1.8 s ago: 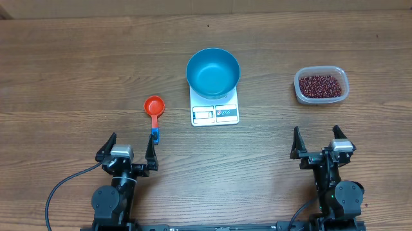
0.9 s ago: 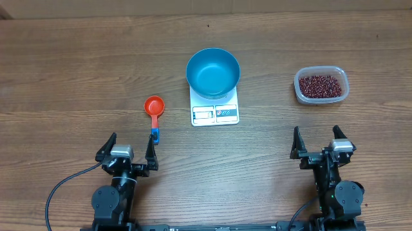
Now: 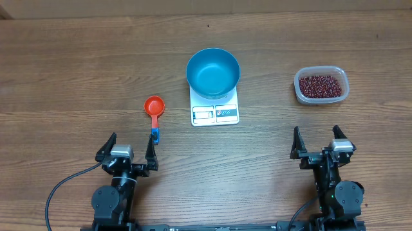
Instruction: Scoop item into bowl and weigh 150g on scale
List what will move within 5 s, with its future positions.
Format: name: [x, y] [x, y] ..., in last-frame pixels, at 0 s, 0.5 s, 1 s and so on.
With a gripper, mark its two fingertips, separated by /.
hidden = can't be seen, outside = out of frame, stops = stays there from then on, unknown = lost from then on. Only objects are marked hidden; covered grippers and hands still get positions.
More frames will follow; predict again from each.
robot's left gripper: [117, 134]/[151, 136] [117, 134]/[151, 136] [117, 134]/[151, 136] [117, 136]/[151, 138] [113, 136]/[148, 138] [113, 128]/[148, 129] [115, 121]/[150, 122] [115, 121]/[150, 122] [113, 115]/[149, 117] [118, 111]/[152, 112] [122, 105]/[155, 107]

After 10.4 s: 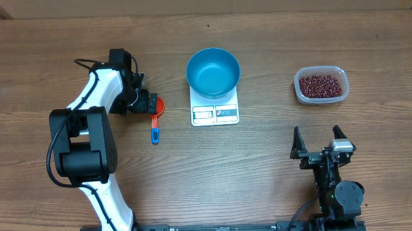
red scoop with blue handle tip: [154, 116] [154, 116] [151, 116] [147, 118] [145, 115] [141, 107] [139, 99] [136, 91] [137, 93] [137, 100] [140, 102]
robot's left gripper: [128, 112]/[155, 111] [128, 112]/[155, 112] [134, 113]/[148, 113] [143, 111]/[143, 111] [142, 116]/[142, 116] [137, 98]/[137, 98] [136, 90]/[136, 90] [130, 86]/[130, 85] [130, 89]/[130, 89] [126, 97]/[126, 97] [125, 101]/[125, 101]

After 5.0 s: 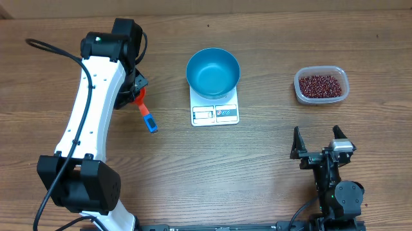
red scoop with blue handle tip: [140, 102] [138, 101] [138, 101] [138, 102] [142, 102] [145, 103] [153, 101] [163, 99] [172, 97] [181, 96] [189, 97]
robot's left gripper: [125, 101]/[125, 101] [123, 102]/[124, 101] [123, 102]/[123, 101] [123, 102]/[123, 102] [125, 103]/[125, 102] [132, 103]/[132, 103] [137, 102]/[137, 102] [141, 98]/[141, 97] [156, 98]/[156, 97] [177, 103]/[177, 103] [182, 104]/[182, 104]
robot's right gripper: [297, 128]/[333, 126] [297, 128]/[333, 126] [297, 128]/[333, 126] [297, 128]/[333, 126] [297, 128]/[333, 126] [297, 128]/[333, 126] [297, 128]/[333, 126] [297, 128]/[333, 126] [297, 128]/[333, 126] [297, 128]/[333, 126] [308, 121]/[328, 123]

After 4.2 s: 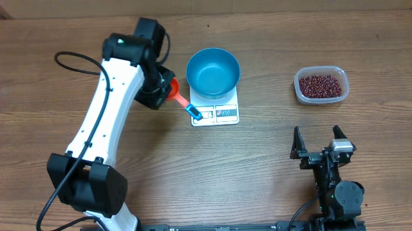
red scoop with blue handle tip: [176, 96] [184, 97] [192, 97] [196, 97] [197, 97] [203, 97] [215, 93] [226, 91] [234, 93] [241, 95] [243, 96]
robot's left gripper: [164, 99]/[164, 99] [180, 104]/[180, 104] [183, 104]/[183, 104] [183, 105]/[183, 104] [183, 105]/[183, 104] [195, 105]/[195, 105] [206, 99]/[206, 99] [216, 100]/[216, 100] [222, 101]/[222, 100] [227, 101]/[227, 101] [229, 102]/[229, 102]
robot's right gripper: [297, 128]/[333, 126] [300, 125]/[335, 124] [308, 122]/[322, 123] [308, 109]/[324, 116] [300, 102]/[317, 111] [292, 99]/[299, 107] [265, 92]/[266, 99] [258, 95]/[259, 101] stops

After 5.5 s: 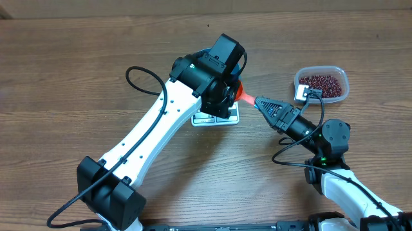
red scoop with blue handle tip: [243, 96] [245, 97] [248, 101] [258, 103] [295, 108] [298, 109] stops
robot's left gripper: [227, 112]/[232, 92] [212, 109]/[233, 81] [198, 87]/[233, 79] [192, 90]/[228, 92] [204, 92]/[211, 93] [209, 98]/[209, 98] [216, 112]/[216, 112] [218, 111]/[218, 112] stops
robot's right gripper: [258, 99]/[258, 99] [258, 100]/[258, 100] [264, 103]/[264, 103] [273, 106]/[273, 106] [304, 112]/[304, 112] stops

